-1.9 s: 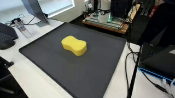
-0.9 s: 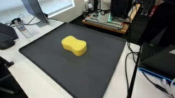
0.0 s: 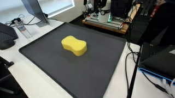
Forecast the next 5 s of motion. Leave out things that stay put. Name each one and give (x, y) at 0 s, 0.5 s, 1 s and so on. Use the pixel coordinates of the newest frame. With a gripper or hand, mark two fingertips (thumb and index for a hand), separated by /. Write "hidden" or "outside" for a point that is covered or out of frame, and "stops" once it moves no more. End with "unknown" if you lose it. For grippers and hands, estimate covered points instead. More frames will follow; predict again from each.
gripper: (85, 5)/(96, 13) (85, 10)/(96, 21) (84, 11)/(95, 21) (86, 21)/(97, 32) (87, 31)/(96, 42) (82, 36)/(90, 48) (72, 35)/(81, 45) (59, 34)/(69, 42) (56, 30)/(65, 35) (53, 27)/(60, 30) (54, 26)/(60, 29)

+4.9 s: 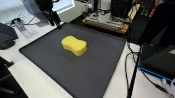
gripper: (54, 26)/(60, 29) (54, 26)/(60, 29) (56, 29)/(60, 28) (58, 30)/(60, 28) (60, 32)/(62, 30) (66, 34)/(68, 32) (69, 31)/(71, 30) (72, 28)/(75, 27) (79, 30)/(83, 28) (83, 30)/(87, 30) (82, 30)/(87, 31)

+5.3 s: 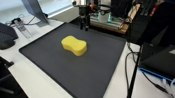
gripper: (82, 30)/(86, 31) (88, 32)/(93, 34) (82, 32)/(87, 36) (76, 28)/(82, 33) (84, 13)/(92, 18) (82, 9)/(92, 15) (81, 10)/(91, 15) (75, 18)/(88, 22) (72, 30)/(86, 33) (74, 40)/(87, 42) (75, 41)/(86, 44)

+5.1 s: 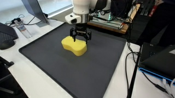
gripper: (75, 41)/(86, 43) (74, 42)/(85, 44) (72, 46)/(83, 47) (73, 48)/(84, 49) (73, 48)/(84, 49) (73, 49)/(83, 50) (75, 51)/(81, 51) (77, 51)/(79, 51) stops

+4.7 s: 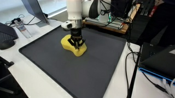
gripper: (77, 50)/(78, 50) (77, 50)/(79, 50) (74, 49)/(81, 49) (73, 46)/(84, 46) (73, 42)/(84, 43) (81, 34)/(93, 35) (83, 30)/(96, 35) (83, 32)/(95, 37) (83, 38)/(95, 44) (86, 43)/(97, 49) (83, 46)/(94, 51)

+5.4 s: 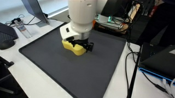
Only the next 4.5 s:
human hand: outside outside outside outside (138, 2)/(134, 9) (143, 7)/(137, 14) (143, 14)/(136, 22) (144, 9)/(137, 18) outside outside
gripper: (75, 46)/(86, 51) (68, 44)/(79, 48) (66, 40)/(76, 43) (63, 41)/(73, 42) (62, 43)/(72, 43) (63, 42)/(73, 40) (61, 40)/(71, 36) (59, 42)/(69, 39) (66, 41)/(76, 39) (76, 31)/(86, 32)

